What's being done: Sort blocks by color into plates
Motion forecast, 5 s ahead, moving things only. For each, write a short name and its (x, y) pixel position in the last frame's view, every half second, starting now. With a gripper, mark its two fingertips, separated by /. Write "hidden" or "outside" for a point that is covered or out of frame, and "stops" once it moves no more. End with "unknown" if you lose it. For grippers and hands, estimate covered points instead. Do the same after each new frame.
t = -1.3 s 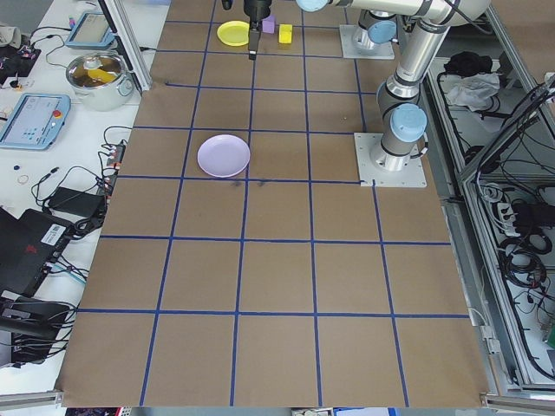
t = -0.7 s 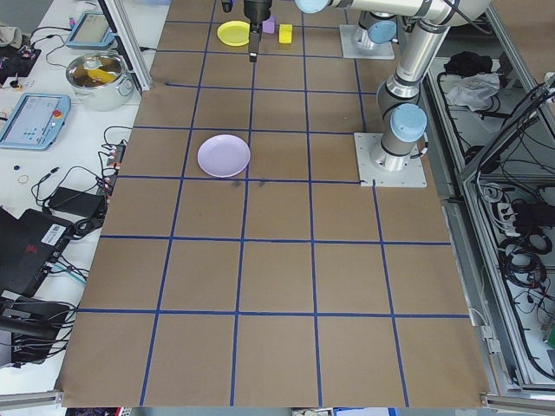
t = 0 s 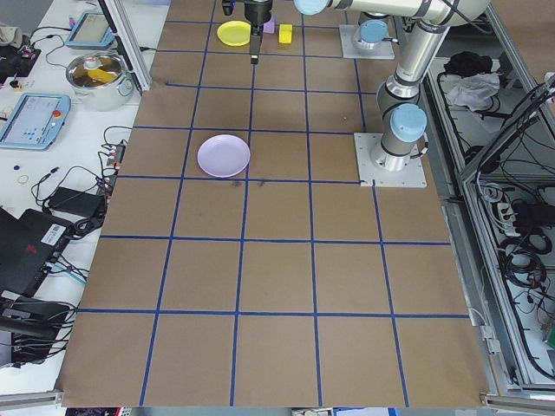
yellow block: (285, 34) (285, 34) (285, 34) (285, 34) hidden hidden (237, 24) (236, 30) stops
right gripper: outside outside outside (289, 37)/(285, 30) (271, 28)/(267, 22) (253, 21)/(250, 15) (241, 22)/(237, 16) (243, 18)/(240, 12) (250, 14)/(246, 8) (260, 14)/(257, 8) (267, 21)/(264, 15)

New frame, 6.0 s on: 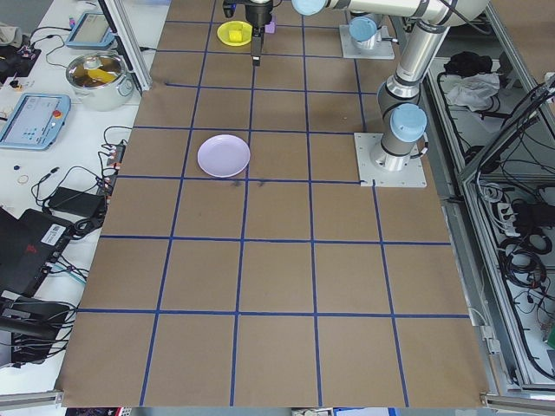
purple block: (268, 23) (269, 25) (271, 26) (274, 44) (278, 74) (274, 91) (271, 102) stops
left gripper: (256, 66)/(257, 59) (256, 67)/(257, 60) (256, 67)/(257, 60) (256, 68)/(257, 61) (257, 68)/(257, 61) (258, 64)/(259, 57) (259, 61)/(260, 54) (259, 66)/(260, 59) (259, 71)/(259, 64) (259, 77)/(259, 70) (259, 83)/(259, 76)
right gripper: (268, 25)/(265, 19) (270, 28)/(267, 21) (273, 30)/(269, 23) (276, 48)/(273, 41) (280, 79)/(277, 72) (278, 89)/(276, 82) (276, 92)/(273, 85) (269, 72)/(267, 65) (263, 52)/(260, 45) (259, 41)/(257, 34) outside

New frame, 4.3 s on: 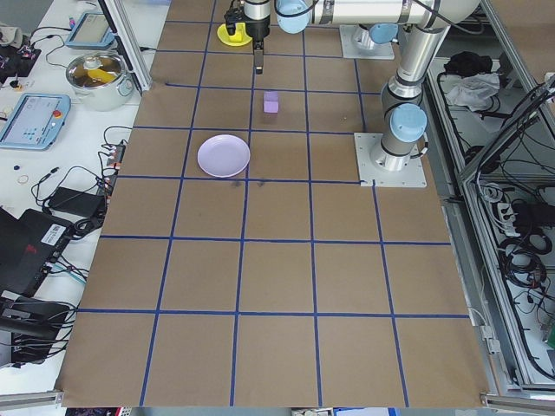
purple block: (271, 102) (271, 102) (271, 102) (271, 102) (271, 102) (271, 102) (271, 102) (271, 101) (260, 108) (245, 119) (229, 131)
left gripper: (258, 74)/(259, 67) (259, 80)/(259, 73) (259, 87)/(259, 80) (260, 93)/(259, 86) (262, 97)/(262, 90) (265, 101)/(265, 94) (268, 104)/(266, 97) (269, 105)/(267, 98) (258, 113)/(257, 105) (242, 125)/(241, 116) (227, 136)/(226, 127)

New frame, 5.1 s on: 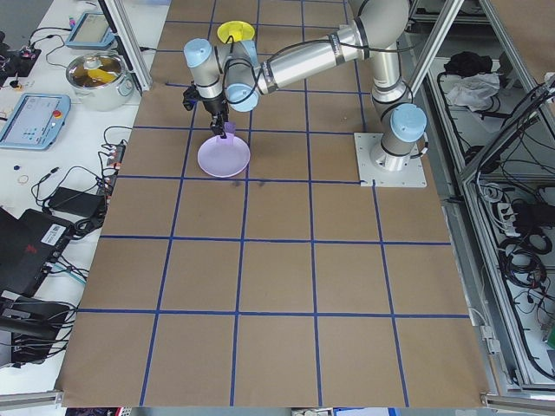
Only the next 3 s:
purple block: (225, 133) (219, 143) stops
left gripper: (223, 139)/(222, 130) (219, 145)/(216, 138) (215, 144)/(211, 137) (214, 125)/(211, 118) (225, 110)/(224, 103) (237, 95)/(237, 88) (246, 82)/(247, 75)

